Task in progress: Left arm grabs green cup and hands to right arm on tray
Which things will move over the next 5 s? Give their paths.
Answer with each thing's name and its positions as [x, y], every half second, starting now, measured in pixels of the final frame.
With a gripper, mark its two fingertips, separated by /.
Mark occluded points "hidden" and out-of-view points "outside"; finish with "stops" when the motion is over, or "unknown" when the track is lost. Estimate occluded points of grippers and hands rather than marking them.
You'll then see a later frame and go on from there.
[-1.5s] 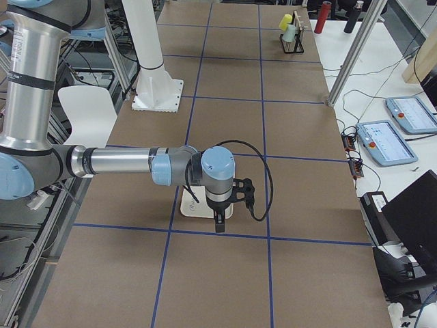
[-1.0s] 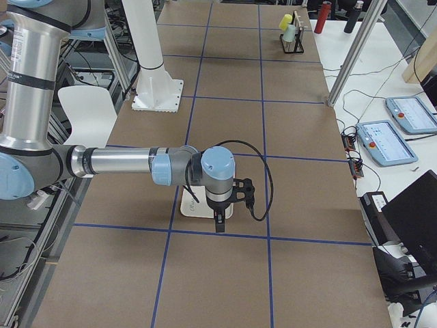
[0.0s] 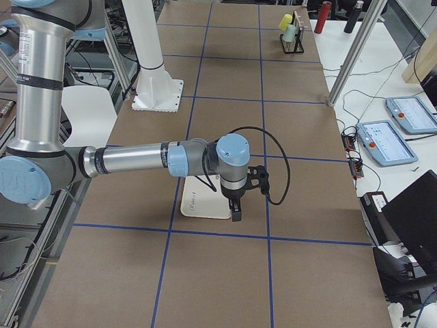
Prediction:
robot's left gripper: outside outside outside [288, 7]/[289, 13] [291, 17]/[291, 24] [292, 23]/[292, 30] [291, 25]/[290, 33] [290, 25]/[290, 33] stops

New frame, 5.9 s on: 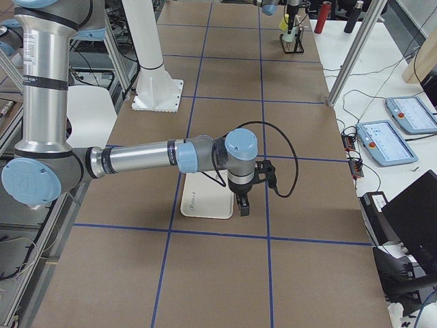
pale green cup: [290, 33] [290, 30] [291, 27] [292, 25] [292, 16] [289, 13] [283, 16] [274, 23] [263, 26] [251, 27] [240, 28]
robot's left gripper: [288, 28]/[288, 34] [288, 28]/[288, 34] [290, 26]/[290, 31] [290, 20]/[290, 25] [290, 10]/[290, 15] [285, 6]/[286, 10] [278, 12]/[280, 14] [270, 20]/[273, 21] [258, 27]/[262, 26] [247, 28]/[252, 24] [234, 27]/[238, 23]
robot's right gripper: [237, 190]/[243, 212] [237, 190]/[242, 212] [237, 190]/[243, 212] [237, 190]/[243, 212] [237, 190]/[243, 212] [241, 184]/[246, 206] [254, 162]/[256, 185] [258, 139]/[257, 161] [260, 107]/[257, 129] [257, 80]/[257, 102] [254, 52]/[254, 74]

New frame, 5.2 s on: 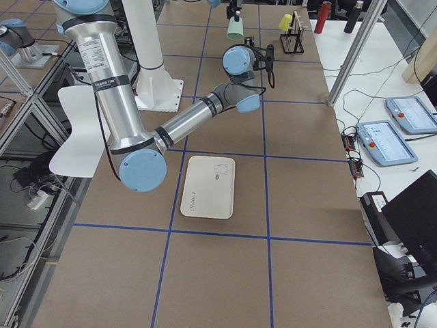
pale green cup: [236, 29] [231, 25] [227, 20] [224, 20] [221, 22] [220, 23] [219, 23] [219, 23] [220, 23] [220, 23] [228, 36]
robot's left gripper: [231, 27]/[236, 21] [226, 20]/[232, 13] [223, 17]/[229, 9] [220, 19]/[226, 11] [217, 21]/[222, 14] [214, 23]/[219, 16] [213, 23]/[218, 16] [213, 23]/[218, 16] [213, 22]/[218, 15] [212, 20]/[220, 10] [214, 20]/[222, 9]
robot's right gripper: [251, 45]/[251, 67] [239, 30]/[238, 50] [227, 24]/[225, 41] [222, 21]/[219, 36] [223, 15]/[220, 30] [224, 13]/[221, 28] [224, 14]/[222, 25] [223, 16]/[222, 23] [222, 17]/[221, 23] [221, 19]/[221, 20] [225, 22]/[225, 22]

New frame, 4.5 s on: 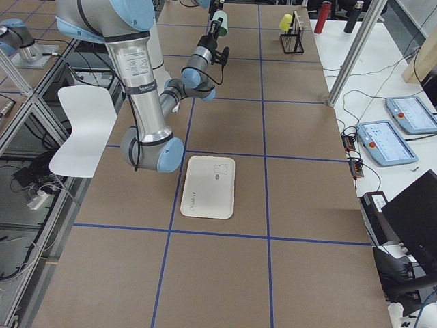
pale green cup: [220, 23] [228, 36] [236, 49] [245, 66] [255, 91] [264, 117] [265, 140] [254, 157] [239, 170] [229, 174] [223, 172]
robot's left gripper: [212, 20]/[220, 10] [214, 20]/[222, 9] [224, 24]/[230, 15] [240, 25]/[246, 18] [255, 16]/[258, 12] [261, 6]/[260, 8] [251, 4]/[248, 9] [247, 1]/[244, 7] outside/[239, 6] [239, 2]/[236, 8] [237, 3]/[235, 8]
robot's right gripper: [221, 19]/[221, 20] [225, 22]/[225, 22] [239, 36]/[239, 36] [250, 58]/[250, 59] [263, 82]/[263, 83] [270, 110]/[270, 111] [263, 135]/[263, 136] [253, 152]/[253, 152] [236, 167]/[236, 167] [228, 169]/[228, 170] [225, 165]/[225, 165]

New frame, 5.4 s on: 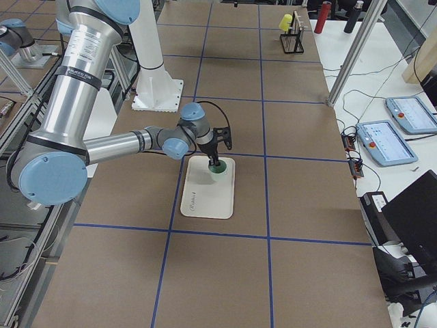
robot's left gripper: [237, 3]/[235, 8] [237, 3]/[235, 8] [237, 3]/[235, 8] [238, 3]/[235, 8] [237, 3]/[235, 8] [237, 3]/[235, 8] outside/[236, 5] outside/[237, 2] outside/[235, 2] outside outside
robot's right gripper: [218, 165]/[218, 165] [213, 166]/[213, 167] [213, 160]/[214, 170] [216, 150]/[217, 166] [224, 152]/[227, 169] [227, 177]/[233, 196] [222, 198]/[225, 221] [224, 197]/[227, 220] [227, 195]/[230, 218] stops

